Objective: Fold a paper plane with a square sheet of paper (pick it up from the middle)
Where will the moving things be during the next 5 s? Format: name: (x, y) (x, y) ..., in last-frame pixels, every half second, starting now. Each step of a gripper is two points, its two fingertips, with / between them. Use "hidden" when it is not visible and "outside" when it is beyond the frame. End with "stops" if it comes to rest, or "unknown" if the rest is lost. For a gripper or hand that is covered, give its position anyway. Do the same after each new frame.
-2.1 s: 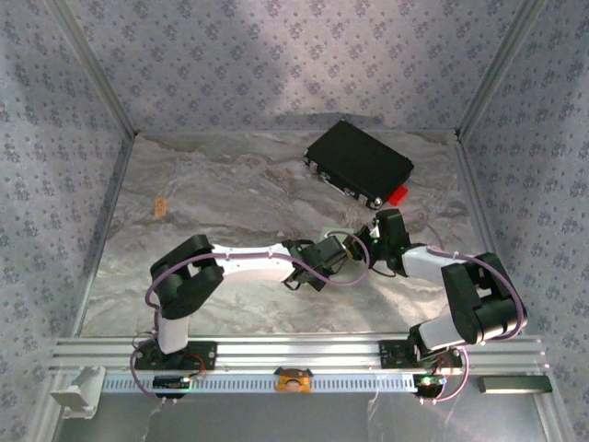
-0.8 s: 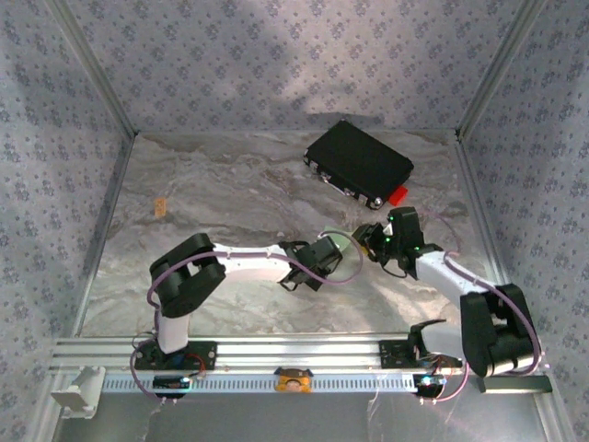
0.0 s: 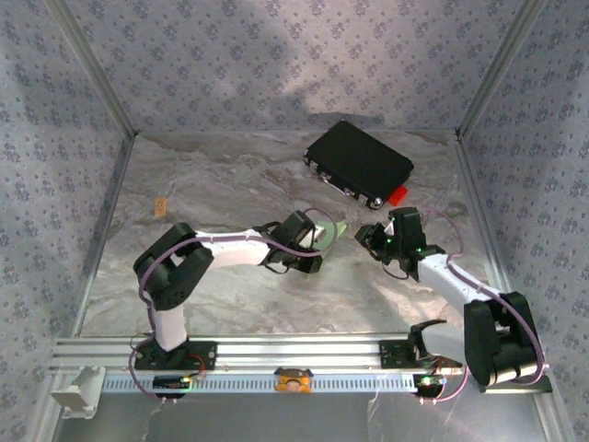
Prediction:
robot's right gripper: (356, 236)/(361, 242) (347, 239)/(351, 243) (337, 233)/(347, 243) (338, 242)/(347, 250) (340, 246)/(341, 247) (339, 244)/(340, 245) (339, 243)/(339, 244) (339, 243)/(339, 243) (339, 242)/(339, 243) (353, 232)/(359, 239) (362, 237)/(368, 245)

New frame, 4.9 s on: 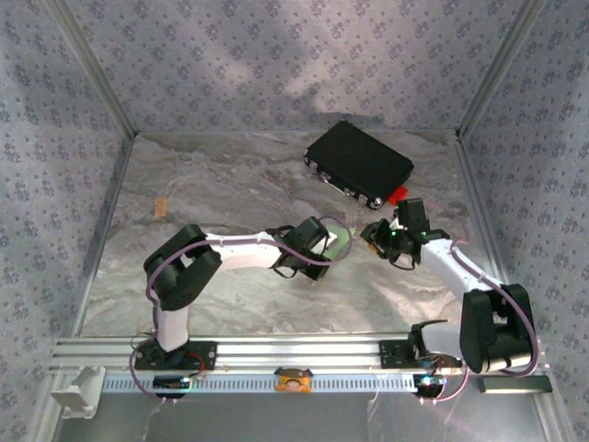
robot's right gripper: (362, 237)/(368, 244) (355, 238)/(361, 244) (340, 245)/(343, 247) (331, 245)/(333, 246) (329, 243)/(331, 244) stops

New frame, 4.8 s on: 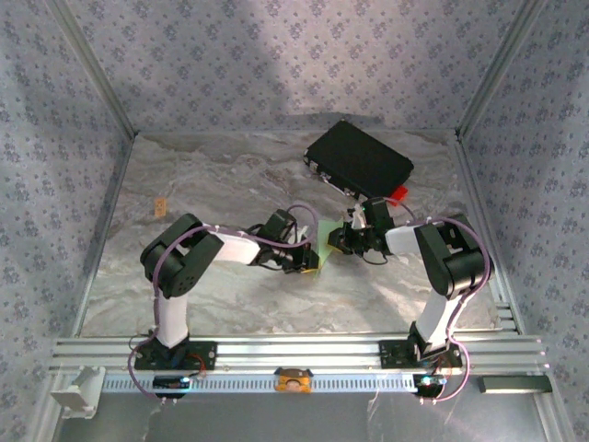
robot's left gripper: (319, 269)/(320, 268) (315, 270)/(319, 269) (315, 272)/(316, 271) (313, 272)/(316, 271) (313, 273)/(313, 273) (315, 274)/(315, 274) (310, 274)/(316, 272) (330, 254)/(332, 254) (325, 261)/(326, 261) (322, 261)/(323, 260) (320, 262)/(321, 262)

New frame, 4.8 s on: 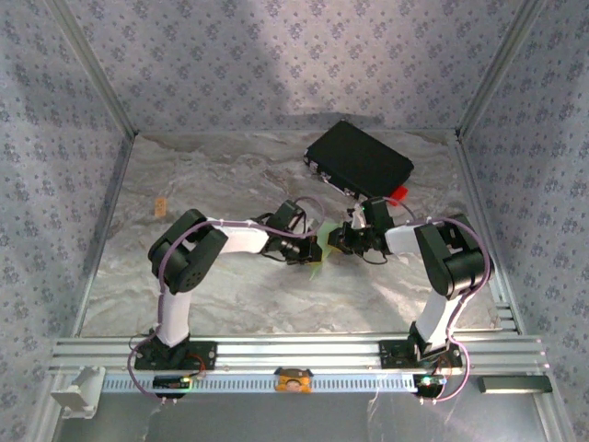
robot's right gripper: (327, 243)/(329, 244) (331, 238)/(332, 238) (324, 253)/(324, 253) (332, 246)/(333, 247) (321, 248)/(322, 248) (332, 238)/(333, 239) (342, 230)/(343, 231) (342, 222)/(343, 224) (321, 245)/(322, 246) stops

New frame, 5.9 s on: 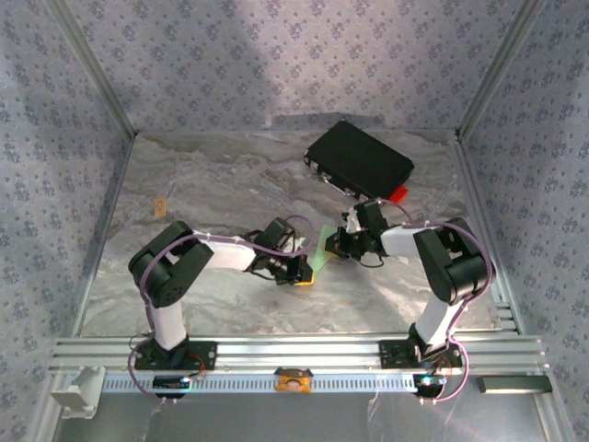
green folded paper: (326, 247) (326, 247) (326, 247) (326, 247) (326, 247) (328, 248) (337, 254) stops
robot's left gripper: (312, 282)/(312, 282) (313, 269)/(313, 268) (324, 258)/(324, 258) (324, 267)/(324, 267) (322, 263)/(322, 263) (320, 260)/(321, 260) (325, 268)/(325, 268) stops
robot's right gripper: (325, 249)/(325, 249) (326, 248)/(326, 249) (326, 248)/(326, 249) (326, 248)/(326, 249) (328, 249)/(328, 249) (328, 249)/(329, 249) (332, 237)/(333, 237) (334, 250)/(336, 251) (350, 240)/(351, 242) (359, 230)/(361, 231) (337, 251)/(337, 252)

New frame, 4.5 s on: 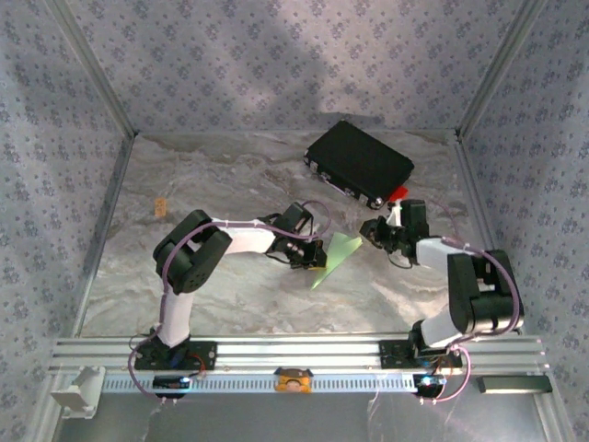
robot's left gripper: (325, 268)/(325, 268) (325, 268)/(325, 268) (323, 263)/(323, 263) (341, 258)/(341, 258) (338, 265)/(338, 265) (335, 265)/(335, 265) (328, 271)/(328, 271) (313, 282)/(314, 282) (298, 261)/(301, 260) (306, 260)/(311, 258) (311, 262)/(314, 261)
robot's right gripper: (359, 230)/(361, 232) (337, 251)/(337, 252) (339, 252)/(340, 253) (339, 252)/(340, 252) (339, 251)/(339, 252) (339, 251)/(340, 252) (339, 252)/(340, 252) (338, 251)/(338, 252) (321, 252)/(322, 253) (336, 247)/(341, 249) (333, 254)/(338, 257)

